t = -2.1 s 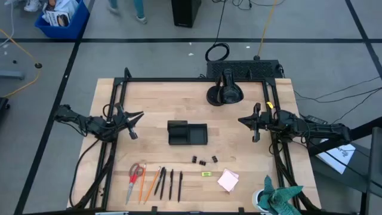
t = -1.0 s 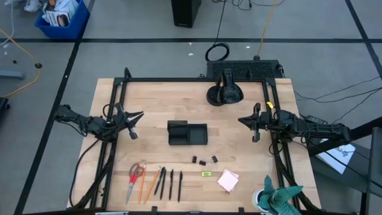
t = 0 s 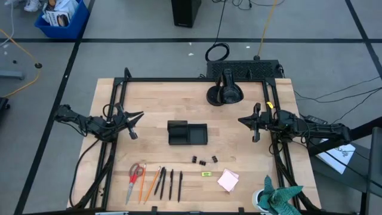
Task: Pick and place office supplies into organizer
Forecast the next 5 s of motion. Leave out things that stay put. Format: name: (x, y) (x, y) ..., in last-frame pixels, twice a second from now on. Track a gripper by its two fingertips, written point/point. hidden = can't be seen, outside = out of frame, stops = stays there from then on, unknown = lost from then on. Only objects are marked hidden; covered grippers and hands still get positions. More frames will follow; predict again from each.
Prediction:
robot's right gripper: (238, 121)/(238, 121) (238, 121)/(238, 121) (238, 121)/(238, 121) (238, 120)/(238, 120) (238, 120)/(238, 120) (239, 119)/(239, 119) (239, 118)/(239, 118) (242, 119)/(242, 118) (234, 145)/(232, 139) (215, 156)/(215, 146) (205, 159)/(205, 150)

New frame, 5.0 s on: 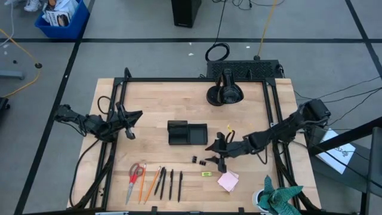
black binder clip: (202, 163) (202, 163) (202, 163) (202, 163) (202, 163) (202, 163) (202, 163) (197, 159) (190, 155) (184, 150) (182, 143)
robot's right gripper: (205, 159)/(205, 151) (202, 162)/(203, 154) (202, 162)/(203, 154) (203, 162)/(204, 156) (202, 162)/(203, 156) (202, 162)/(203, 156) (202, 162)/(203, 157) (202, 161)/(203, 160) (198, 160)/(198, 160) (184, 150)/(184, 150) (180, 143)/(180, 143)

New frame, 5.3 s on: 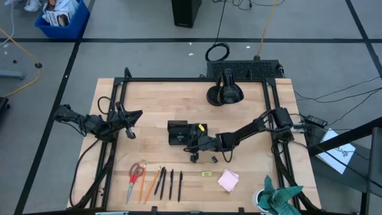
black binder clip: (215, 159) (215, 159) (215, 159) hidden hidden hidden hidden (215, 159) (215, 159) (214, 158) (205, 156)
robot's right gripper: (181, 139)/(181, 139) (182, 140)/(182, 140) (182, 140)/(182, 139) (184, 146)/(184, 142) (206, 159)/(206, 153) (211, 163)/(211, 155) (212, 165)/(212, 157) (212, 163)/(213, 156) (212, 161)/(213, 156) (213, 159)/(213, 158) (204, 156)/(204, 155)

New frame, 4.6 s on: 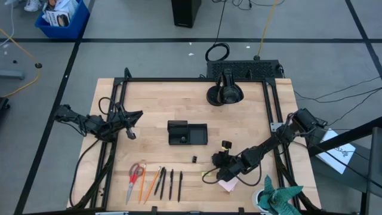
black binder clip: (214, 158) (203, 155) (187, 147) (178, 141) (175, 140) (176, 140) stops
robot's right gripper: (212, 158)/(212, 158) (201, 155)/(201, 154) (187, 145)/(187, 145) (177, 140)/(177, 140) (175, 136)/(175, 136) (176, 137)/(176, 136) (177, 140)/(177, 137) (193, 163)/(190, 160) stops

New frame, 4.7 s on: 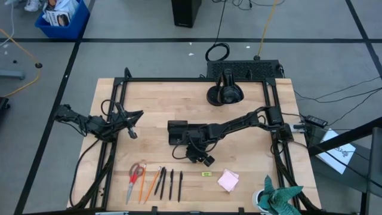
black binder clip: (195, 159) (195, 159) (187, 155) (176, 146) (175, 139) (178, 136) stops
robot's right gripper: (194, 163)/(190, 159) (193, 162)/(191, 160) (189, 157)/(189, 157) (174, 148)/(174, 148) (176, 139)/(176, 139) (178, 137)/(178, 137) (178, 141)/(178, 141) (179, 140)/(179, 140) (178, 141)/(178, 138) (191, 162)/(190, 157) (204, 180)/(202, 172)

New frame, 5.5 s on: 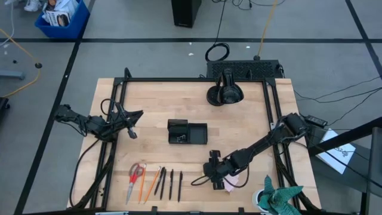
green eraser: hidden (207, 174) (207, 174) (206, 174) (204, 173) (196, 165) (183, 152) (178, 143) (178, 141) stops
robot's right gripper: (208, 177)/(207, 168) (209, 177)/(209, 169) (212, 173)/(212, 168) (208, 175)/(208, 172) (205, 174)/(204, 172) (197, 164)/(196, 162) (183, 149)/(182, 146) (178, 142)/(178, 140) (179, 138)/(179, 135) stops

